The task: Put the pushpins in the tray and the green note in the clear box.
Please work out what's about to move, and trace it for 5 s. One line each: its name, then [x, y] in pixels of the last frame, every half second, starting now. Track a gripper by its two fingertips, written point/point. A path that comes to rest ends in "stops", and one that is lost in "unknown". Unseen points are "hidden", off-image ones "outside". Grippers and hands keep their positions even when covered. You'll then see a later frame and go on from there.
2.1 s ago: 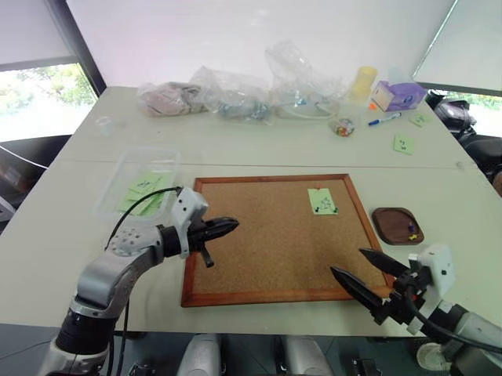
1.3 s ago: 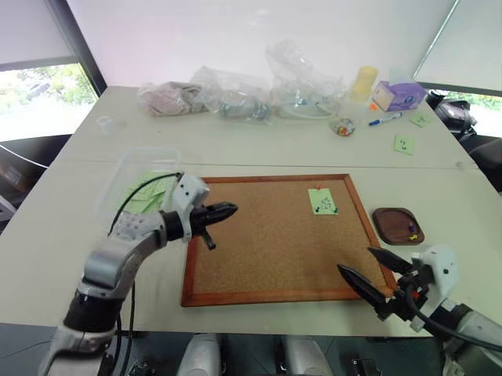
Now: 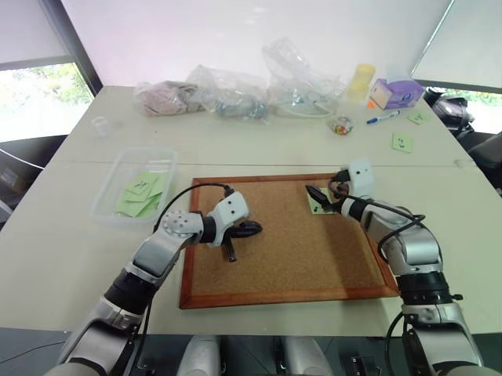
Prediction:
right gripper: [306, 186]/[330, 182] [308, 185]/[324, 182] [312, 184]/[318, 183] [341, 192]/[345, 191] [377, 204]/[380, 202] [388, 214]/[392, 213] [390, 212]/[401, 212] [385, 199]/[411, 201] [375, 191]/[406, 195] [371, 196]/[399, 200] [390, 218]/[412, 218]

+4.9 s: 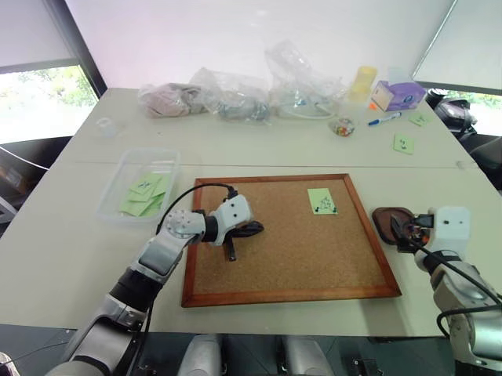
green pushpin: [335, 209] [336, 209] [335, 209] [335, 210] hidden hidden hidden hidden hidden hidden [388, 220]
right gripper: [392, 217]/[413, 219] [384, 220]/[405, 215] [365, 216]/[381, 213] [347, 212]/[357, 210] [335, 208]/[339, 208] [350, 197]/[354, 196] [394, 204]/[398, 203] [389, 228]/[393, 226] [382, 220]/[403, 219] [357, 200]/[387, 203] [309, 209]/[333, 202]

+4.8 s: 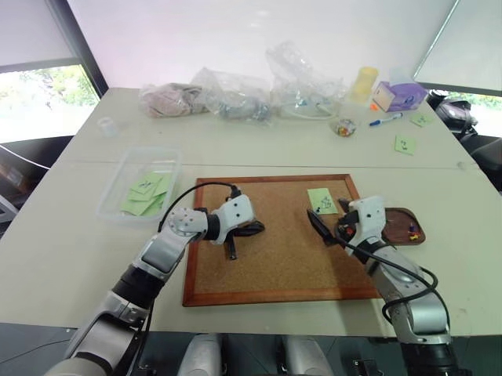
green note: [322, 201] [322, 201] [323, 201] [333, 190] [343, 175] [342, 165] [339, 164] [329, 172] [299, 172] [304, 183] [297, 174]
left gripper: [265, 229]/[264, 226] [265, 229]/[264, 226] [265, 229]/[264, 226] [266, 228]/[264, 226] [282, 190]/[271, 184] [322, 163]/[309, 157] [341, 161]/[333, 158] [333, 168]/[330, 165] [303, 167]/[300, 165] [309, 179]/[307, 177] [302, 170]/[300, 169]
right gripper: [307, 209]/[339, 200] [311, 208]/[325, 204] [315, 207]/[321, 206] [326, 194]/[330, 193] [336, 181]/[340, 180] [336, 173]/[340, 171] [333, 170]/[337, 168] [333, 168]/[337, 166] [406, 196]/[410, 194] [388, 226]/[393, 222] [404, 209]/[423, 215]

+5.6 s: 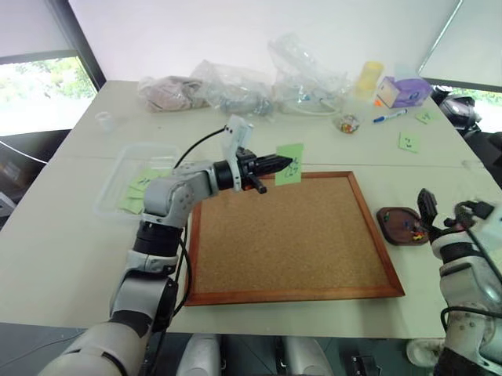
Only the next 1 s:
green note: [289, 164] [209, 141] [140, 167]
left gripper: [293, 161]/[291, 159] [214, 138]/[212, 136] [144, 164]/[142, 162]
right gripper: [424, 189]/[459, 206] [371, 187]/[401, 193] [287, 216]/[312, 198]

